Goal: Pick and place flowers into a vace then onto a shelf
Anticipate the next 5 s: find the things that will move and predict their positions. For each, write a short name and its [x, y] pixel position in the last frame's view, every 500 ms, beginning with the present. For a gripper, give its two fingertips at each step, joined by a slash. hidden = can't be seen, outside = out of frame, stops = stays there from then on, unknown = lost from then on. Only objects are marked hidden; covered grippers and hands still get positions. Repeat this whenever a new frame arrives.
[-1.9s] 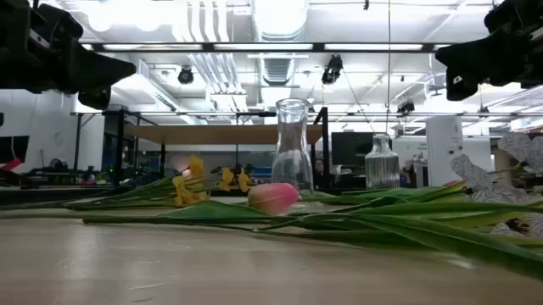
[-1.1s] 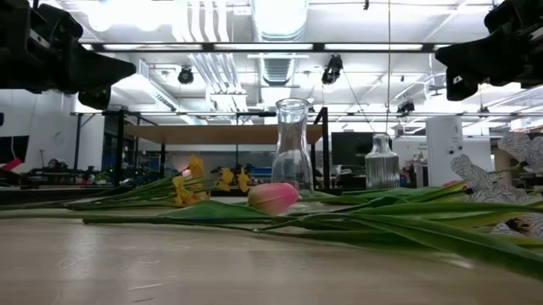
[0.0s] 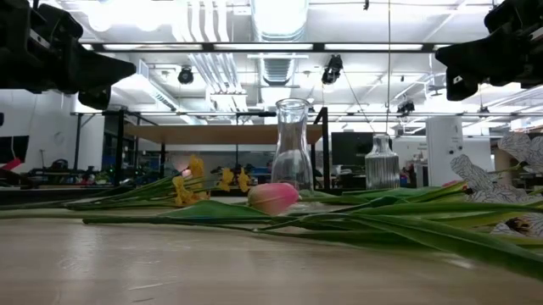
robot's right gripper: [436, 55]/[436, 55] [436, 55]/[436, 55] [436, 55]/[436, 55] [436, 55]/[436, 55] [436, 55]/[436, 55] [436, 55]/[436, 55] [436, 55]/[436, 55] [436, 52]/[436, 52] [424, 52]/[422, 55] outside/[412, 18] [403, 55]/[411, 69]

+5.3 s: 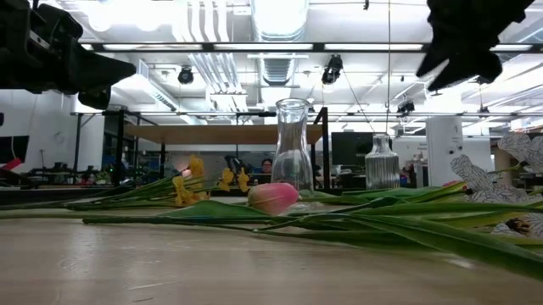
yellow-orange tulip: hidden hidden hidden hidden hidden hidden hidden hidden [450, 163] [434, 139] [408, 101]
robot's right gripper: [420, 79]/[431, 91] [463, 98]/[478, 106] [465, 127]/[482, 128] [473, 157]/[491, 152] [475, 179]/[493, 173] [480, 202]/[499, 196] [480, 204]/[495, 200] [488, 202]/[488, 202] [453, 182]/[453, 182] [420, 136]/[420, 136] [390, 75]/[390, 75]

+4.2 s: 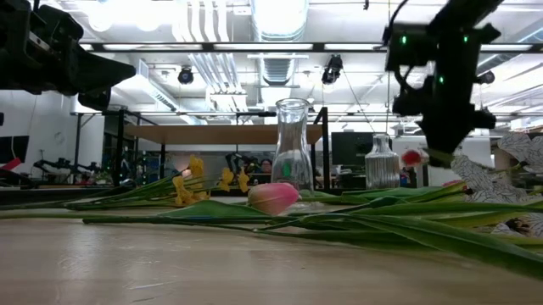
yellow-orange tulip: [450, 163] [424, 124] [398, 85] [381, 56] [370, 54] [367, 53] [364, 71] [369, 91] [372, 103] [365, 107] [357, 110]
robot's right gripper: [435, 164]/[435, 164] [409, 111]/[409, 111] [376, 53]/[377, 53] [372, 22]/[373, 22] [364, 25]/[364, 25] [363, 22]/[364, 22] [356, 34]/[357, 34] [364, 64]/[364, 64] [369, 82]/[370, 83] [359, 79]/[374, 82] [372, 65]/[393, 70]

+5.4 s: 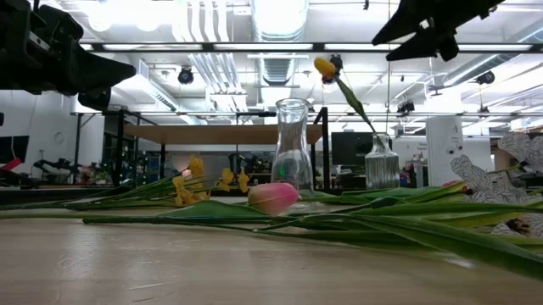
dark red tulip: [352, 198] [352, 198] [352, 198] [352, 198] [352, 198] [355, 198] [364, 176] [363, 131] [359, 60] [367, 39] [372, 46]
robot's right gripper: [374, 44]/[386, 58] [366, 87]/[373, 96] [367, 156]/[374, 153] [368, 188]/[377, 184] [373, 209]/[381, 203] [383, 205]/[384, 205] [396, 191]/[396, 191] [384, 127]/[384, 127] [361, 59]/[361, 59] [369, 43]/[369, 43] [376, 55]/[376, 55]

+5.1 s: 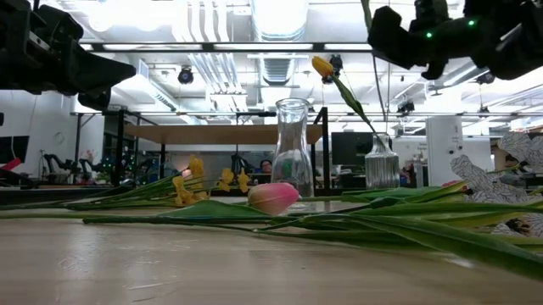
dark red tulip: [372, 47] [364, 67] [368, 61] [362, 69] [362, 88] [365, 95] [368, 99] [368, 101] stops
robot's right gripper: [372, 53]/[372, 53] [364, 71]/[364, 71] [368, 62]/[368, 62] [362, 74]/[362, 74] [366, 96]/[366, 96] [368, 103]/[368, 103] [363, 101]/[371, 103] [376, 78]/[391, 81] [400, 41]/[411, 48] outside outside

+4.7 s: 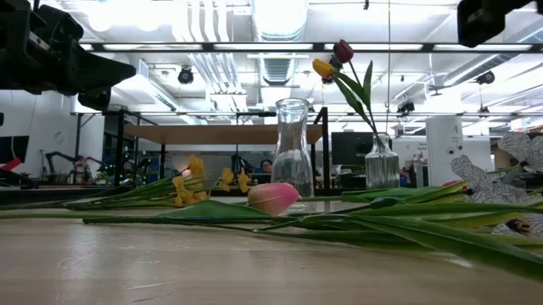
robot's left gripper: [130, 77]/[130, 77] [130, 77]/[130, 77] [130, 77]/[130, 77] [130, 77]/[130, 77] [131, 66]/[131, 66] [141, 74]/[136, 62] [160, 67]/[157, 58] [162, 77]/[159, 69] [164, 110]/[164, 105] [175, 136]/[176, 133] [168, 156]/[169, 155]
robot's right gripper: outside outside/[403, 1] outside [434, 17]/[418, 28] [417, 27]/[407, 35] [416, 25]/[407, 33] [412, 46]/[404, 52] [419, 56]/[413, 61] [435, 45]/[425, 50] stops

